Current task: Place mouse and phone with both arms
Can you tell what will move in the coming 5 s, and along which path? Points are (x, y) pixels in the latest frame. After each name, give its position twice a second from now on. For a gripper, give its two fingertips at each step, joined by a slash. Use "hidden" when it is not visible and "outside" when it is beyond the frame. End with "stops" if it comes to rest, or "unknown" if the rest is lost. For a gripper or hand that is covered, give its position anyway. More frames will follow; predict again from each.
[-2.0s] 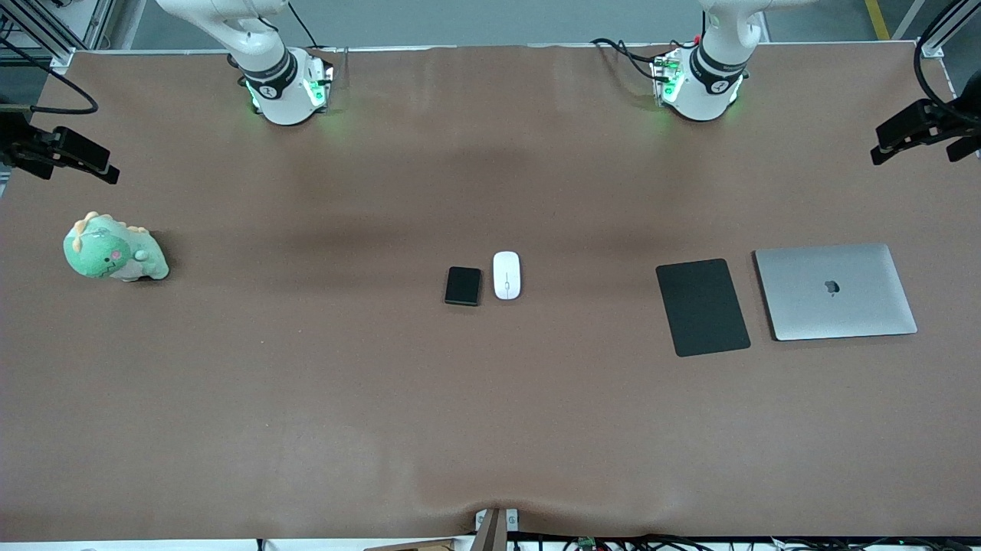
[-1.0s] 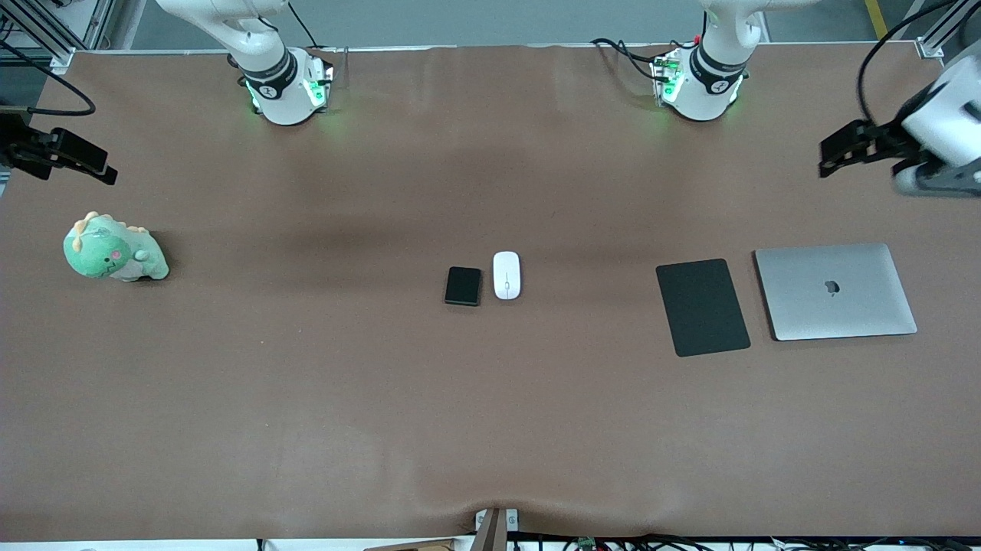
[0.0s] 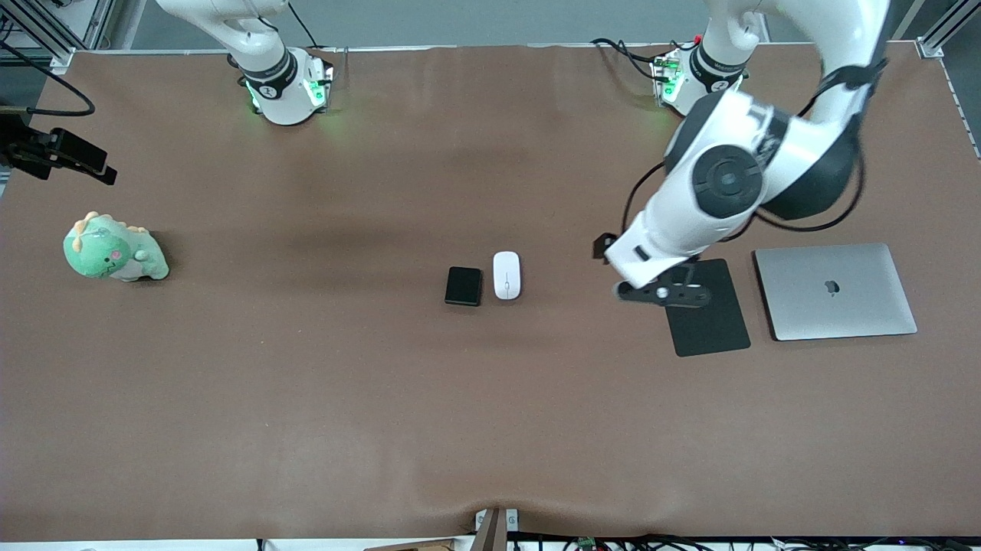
white computer mouse: (507, 275) hidden hidden hidden hidden hidden hidden hidden (680, 312) (732, 313) (711, 307)
robot's left gripper: (608, 259)/(660, 263) (536, 277)/(582, 281) (503, 281)/(545, 283) (490, 279)/(530, 280) (492, 277)/(531, 277) (496, 277)/(527, 276) (505, 284)/(530, 283) (571, 313)/(600, 305) (698, 327)/(728, 318) (717, 322)/(744, 316) (701, 313)/(727, 308)
robot's right gripper: (52, 175)/(113, 179) (52, 175)/(113, 179) (52, 175)/(113, 179) (54, 176)/(115, 181) (73, 193)/(131, 198) (110, 213)/(166, 215) (144, 226)/(199, 225) (197, 241)/(249, 238) (272, 248)/(322, 251) (326, 260)/(373, 265) (370, 274)/(414, 279)

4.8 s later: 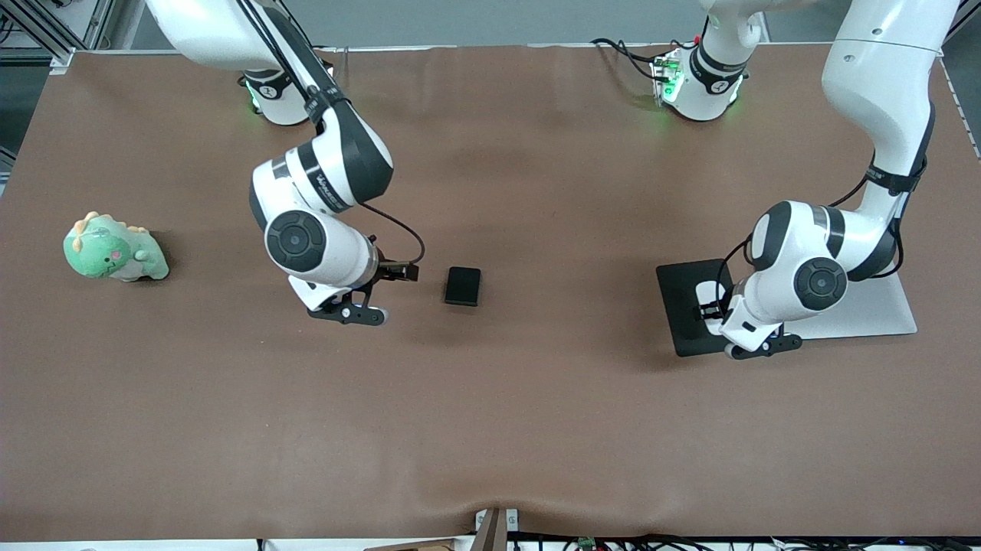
small black phone: (463, 286) (463, 286) (463, 286) (463, 286) (463, 286) (463, 286) (463, 286) (450, 286) (403, 288) (344, 280) (290, 270)
robot's left gripper: (703, 314)/(729, 309) (697, 311)/(723, 306) (691, 314)/(716, 309) (690, 314)/(715, 311) (692, 314)/(717, 311) (692, 326)/(732, 320) (763, 357)/(812, 346) (847, 296)/(910, 281) (866, 229)/(935, 220) (864, 185)/(932, 177) (866, 185)/(934, 175)
robot's right gripper: (362, 269)/(407, 274) (398, 279)/(440, 285) (420, 286)/(460, 292) (432, 287)/(471, 293) (440, 287)/(478, 293) (444, 284)/(482, 291) (449, 282)/(482, 288) (437, 280)/(469, 287) (387, 282)/(420, 292) (331, 273)/(365, 283) (275, 262)/(308, 271)

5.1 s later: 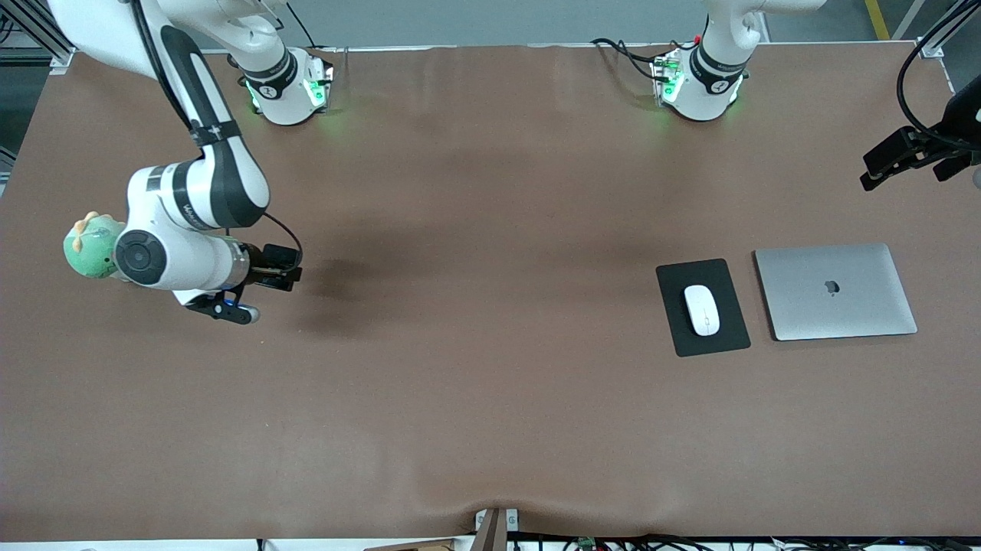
small black phone: (277, 268) (247, 266) (222, 265) stops
robot's right gripper: (264, 262)/(297, 270) (234, 263)/(266, 268) (209, 264)/(240, 266) (195, 265)/(225, 265) (200, 266)/(229, 266) (195, 268)/(231, 268) (173, 268)/(211, 266) (145, 278)/(188, 273) (103, 280)/(151, 274) (69, 239)/(124, 228) (41, 197)/(101, 185)

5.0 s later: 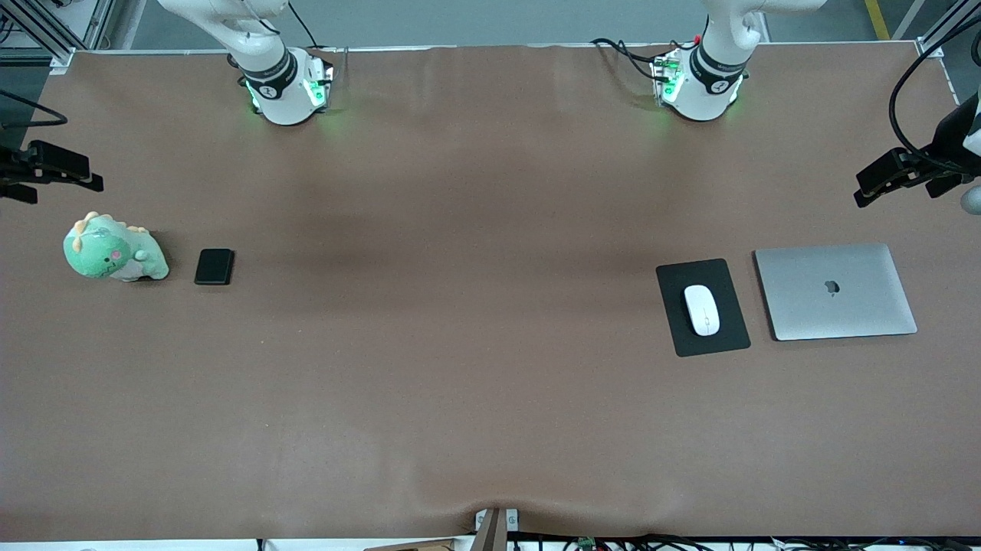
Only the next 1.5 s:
robot's right gripper: (41, 199)/(101, 187) (65, 179)/(124, 171) (73, 170)/(132, 162) (69, 172)/(128, 164)

